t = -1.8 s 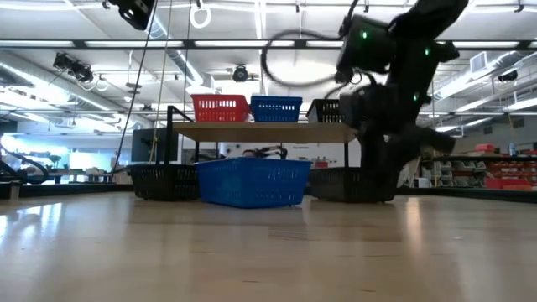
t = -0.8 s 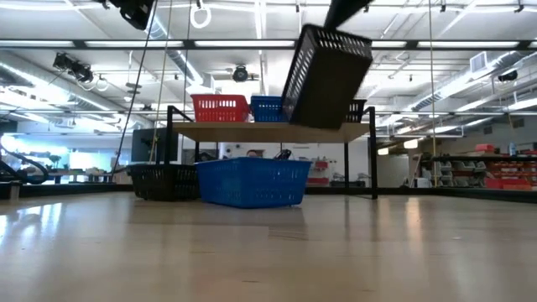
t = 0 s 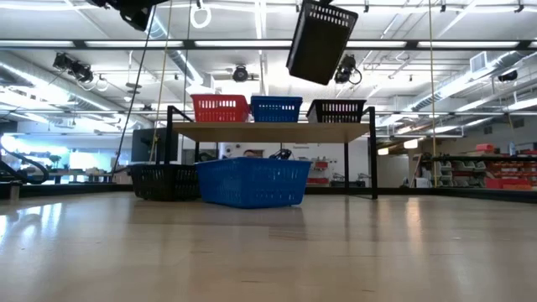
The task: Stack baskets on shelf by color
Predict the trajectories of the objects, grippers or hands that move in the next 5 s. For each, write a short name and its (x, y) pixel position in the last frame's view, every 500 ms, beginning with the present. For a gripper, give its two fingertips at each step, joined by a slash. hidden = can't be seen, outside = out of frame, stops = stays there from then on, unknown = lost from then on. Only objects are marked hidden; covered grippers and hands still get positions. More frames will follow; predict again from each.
black plastic basket: (322, 43) (336, 79) (334, 86) (333, 97) (334, 106) stops
robot's right gripper: (320, 7)/(320, 7) (329, 49)/(329, 49) (325, 56)/(325, 56) (323, 79)/(323, 78) (329, 96)/(327, 94) (330, 100)/(328, 99) (306, 64)/(306, 62) (285, 82)/(285, 81) (282, 96)/(283, 96) (282, 93)/(283, 95) (280, 87)/(280, 88)

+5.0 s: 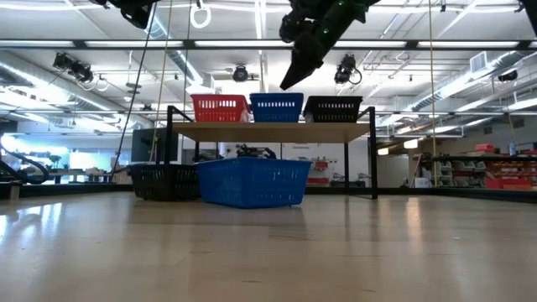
robot's left gripper: outside outside outside (181, 81)/(180, 79) (161, 107)/(158, 103) (145, 120)/(142, 116) (145, 120)/(142, 117) (146, 119)/(142, 116) (147, 119)/(143, 115) (147, 118)/(145, 114) (149, 116)/(147, 112)
robot's right gripper: (280, 87)/(280, 88) (292, 95)/(292, 96) (288, 78)/(288, 79) (315, 66)/(311, 71) (416, 106)/(401, 120) outside/(533, 98) outside outside outside/(533, 154) outside (422, 105)/(434, 132)

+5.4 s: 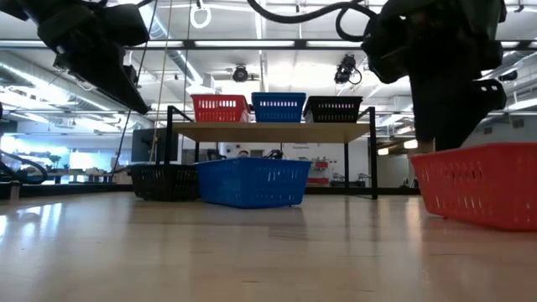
red plastic basket: (490, 185) (463, 159) (435, 132) (408, 106) (310, 54) (248, 42) (232, 64) (233, 65) (234, 69) (231, 83) (228, 91)
robot's left gripper: (145, 112)/(141, 108) (143, 110)/(138, 106) (143, 110)/(138, 106) (145, 108)/(141, 103) (150, 103)/(146, 98) (175, 75)/(172, 68) (202, 29)/(203, 23) outside (205, 8)/(210, 8) (208, 9)/(213, 8) (208, 13)/(213, 13)
robot's right gripper: (426, 141)/(444, 158) (444, 203)/(452, 206) (448, 206)/(448, 206) (381, 110)/(381, 110) (262, 5)/(262, 5) (229, 22)/(229, 22) (213, 56)/(213, 56) (215, 57)/(215, 57) (215, 57)/(216, 57) (212, 67)/(213, 68) (209, 65)/(214, 68)

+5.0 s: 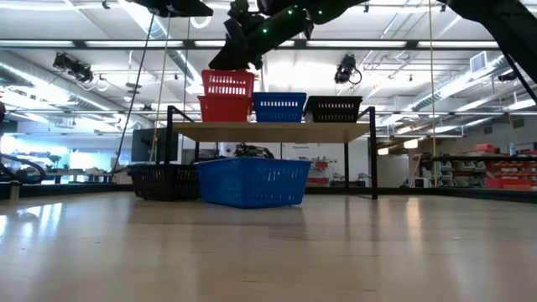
red plastic basket: (228, 91) (228, 91) (228, 93) (227, 98) (227, 104) stops
robot's left gripper: (208, 13)/(213, 13) (208, 13)/(213, 13) (208, 13)/(213, 13) (208, 13)/(213, 13) (208, 13)/(213, 13) (208, 13)/(213, 13) (198, 9)/(203, 8) (179, 2)/(183, 1) (180, 5)/(184, 3) (213, 31)/(216, 31) (229, 57)/(229, 57)
robot's right gripper: (209, 65)/(214, 68) (213, 73)/(217, 76) (214, 75)/(216, 76) (213, 71)/(213, 71) (209, 88)/(211, 89) (208, 84)/(210, 85) (230, 82)/(234, 85) (224, 83)/(229, 86) (229, 89)/(234, 91) (273, 66)/(277, 71) (309, 57)/(314, 63)

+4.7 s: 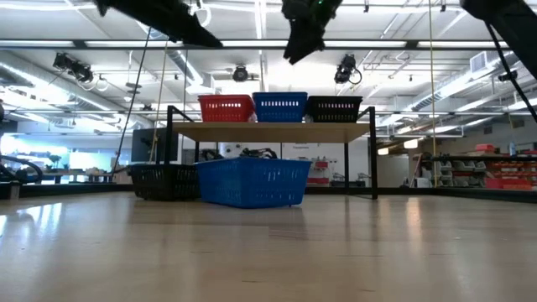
red plastic basket: (227, 107) (227, 107) (227, 107) (227, 107) (227, 107) (227, 107) (226, 107) (221, 107) (217, 107) stops
red plastic basket: (227, 109) (227, 109) (227, 109) (227, 109) (227, 109) (227, 109) (226, 109) (221, 108) (217, 109) stops
robot's left gripper: (222, 47)/(223, 47) (230, 65)/(230, 65) (227, 69)/(228, 69) (224, 82)/(223, 81) (230, 90)/(229, 85) (223, 102)/(222, 98) (209, 111)/(208, 107) (199, 109)/(200, 106) stops
robot's right gripper: (284, 58)/(289, 64) (329, 56)/(333, 63) (351, 47)/(355, 56) (336, 38)/(340, 46) (334, 47)/(338, 53) (338, 47)/(342, 54) (339, 48)/(342, 55) (340, 52)/(344, 58) (341, 53)/(344, 60) stops

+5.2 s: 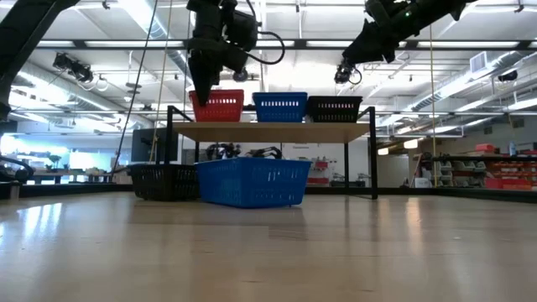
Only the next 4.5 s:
black plastic basket: (165, 182) (165, 182) (165, 182) (165, 182) (165, 182) (163, 182) (164, 183) (152, 170) (211, 71) (274, 17)
robot's left gripper: (201, 106)/(201, 106) (201, 106)/(201, 105) (201, 107)/(200, 104) (196, 86)/(194, 85) (181, 86)/(177, 81) (154, 153)/(143, 151) (155, 184)/(139, 185) (121, 174)/(120, 173) (197, 62)/(196, 62) (273, 13)/(273, 13)
robot's right gripper: (342, 56)/(346, 62) (343, 58)/(347, 65) (344, 59)/(347, 65) (343, 58)/(347, 65) (344, 58)/(347, 66) (343, 53)/(345, 62) (344, 51)/(345, 61) (344, 51)/(344, 61) (344, 52)/(345, 61) (352, 51)/(353, 62)

